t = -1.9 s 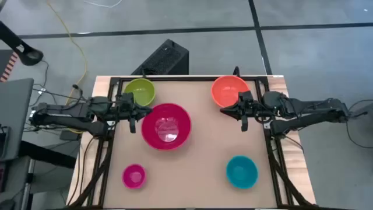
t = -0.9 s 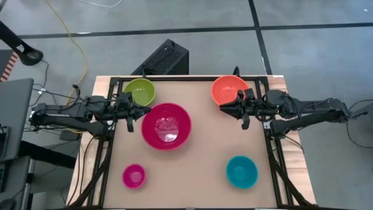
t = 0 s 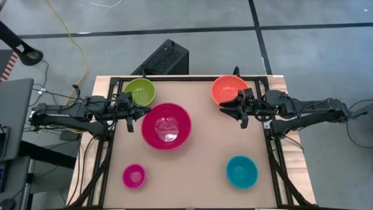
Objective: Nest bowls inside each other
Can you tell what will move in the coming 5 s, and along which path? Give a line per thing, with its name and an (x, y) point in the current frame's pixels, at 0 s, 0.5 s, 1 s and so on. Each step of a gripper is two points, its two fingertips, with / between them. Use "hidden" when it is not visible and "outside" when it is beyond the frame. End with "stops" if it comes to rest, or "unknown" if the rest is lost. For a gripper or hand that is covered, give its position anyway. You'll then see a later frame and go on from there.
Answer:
robot's right gripper: (220, 109)/(220, 105) (220, 107)/(220, 107) (220, 107)/(220, 107) (220, 107)/(220, 107) (216, 112)/(217, 106) (214, 115)/(215, 108) (223, 109)/(226, 101) (224, 113)/(227, 105) (225, 112)/(228, 104) (227, 114)/(230, 107) (228, 112)/(230, 107)

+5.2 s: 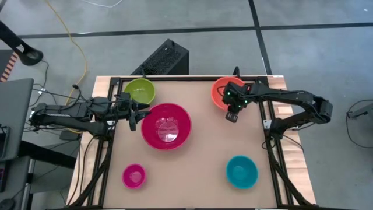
orange bowl: (231, 94) (231, 97) (232, 98) (232, 100) (233, 100) (227, 98) (215, 98) (200, 103) (180, 119) (173, 125) (171, 122)
large magenta bowl: (166, 127) (166, 127) (166, 127) (166, 127) (166, 127) (166, 127) (166, 127) (166, 127) (168, 126) (173, 125) (174, 122)
robot's left gripper: (150, 106)/(151, 111) (150, 106)/(151, 111) (150, 106)/(151, 112) (150, 106)/(151, 112) (150, 106)/(151, 112) (150, 106)/(151, 111) (149, 105)/(151, 111) (149, 103)/(151, 108) (147, 94)/(150, 99) stops
robot's right gripper: (228, 112)/(229, 111) (227, 114)/(227, 113) (225, 119)/(227, 113) (225, 123)/(227, 119) (225, 119)/(225, 119) (224, 116)/(224, 116) (216, 113)/(216, 113) (204, 122)/(204, 122) (181, 139)/(181, 139) (179, 141)/(179, 141) (176, 139)/(176, 138)

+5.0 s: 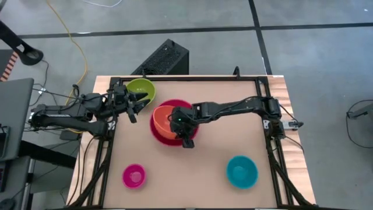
robot's left gripper: (148, 94)/(150, 99) (148, 94)/(150, 100) (149, 101)/(151, 107) (145, 104)/(147, 109) (140, 102)/(143, 107) (142, 108)/(145, 113) (141, 105)/(143, 109) (141, 107)/(143, 111) (145, 106)/(147, 110) (147, 106)/(147, 106) (145, 99)/(147, 101)
robot's right gripper: (176, 139)/(176, 138) (176, 145)/(175, 138) (170, 133)/(168, 124) (179, 114)/(178, 104) (183, 116)/(183, 105) stops

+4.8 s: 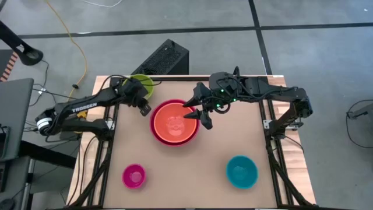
green bowl: (138, 88) (138, 88) (138, 88) (137, 88) (136, 88) (135, 88) (137, 85) (146, 90) (159, 101) (171, 112) (176, 116)
robot's left gripper: (148, 101)/(148, 102) (143, 99)/(145, 103) (140, 99)/(142, 102) (138, 101)/(140, 104) (142, 103)/(142, 104) (144, 97)/(144, 97) (143, 95)/(143, 95) (147, 96)/(147, 96) (160, 117)/(160, 117) (168, 128)/(168, 128) (175, 133)/(175, 133)
robot's right gripper: (185, 117)/(184, 107) (185, 117)/(185, 107) (184, 116)/(184, 106) (184, 116)/(184, 106) (185, 117)/(185, 107) (185, 113)/(185, 104) (186, 114)/(186, 105) (186, 114)/(186, 104) (186, 112)/(187, 103) (187, 112)/(187, 103) (190, 111)/(190, 101)

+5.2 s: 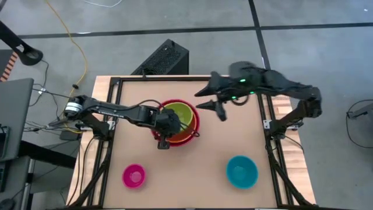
green bowl: (177, 117) (177, 120) (178, 123) (178, 127) (177, 125) stops
robot's left gripper: (175, 134)/(175, 134) (175, 134)/(175, 134) (179, 134)/(179, 137) (179, 132)/(179, 139) (179, 126)/(179, 134) (181, 126)/(181, 134) (169, 109)/(170, 117) (151, 97)/(155, 105) stops
robot's right gripper: (196, 107)/(196, 97) (211, 101)/(209, 90) (207, 112)/(205, 101) (208, 112)/(206, 101) (208, 112)/(206, 101) (209, 112)/(207, 102) (210, 130)/(209, 120) (234, 137)/(234, 127) (242, 151)/(242, 141) (240, 166)/(240, 156) (237, 163)/(238, 154)

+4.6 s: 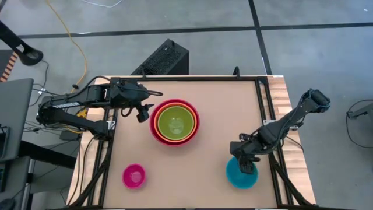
blue bowl: (242, 172) (240, 173) (238, 173) (232, 171) (224, 164) (212, 146) (196, 132) (182, 127) (177, 127) stops
robot's right gripper: (238, 165)/(239, 156) (237, 163)/(237, 155) (237, 162)/(237, 158) (235, 160)/(235, 160) (228, 153)/(228, 153) (220, 135)/(220, 135) (205, 121)/(205, 121) (190, 113)/(190, 113) (183, 116)/(183, 116) (181, 119)/(181, 117) (181, 120)/(184, 114)

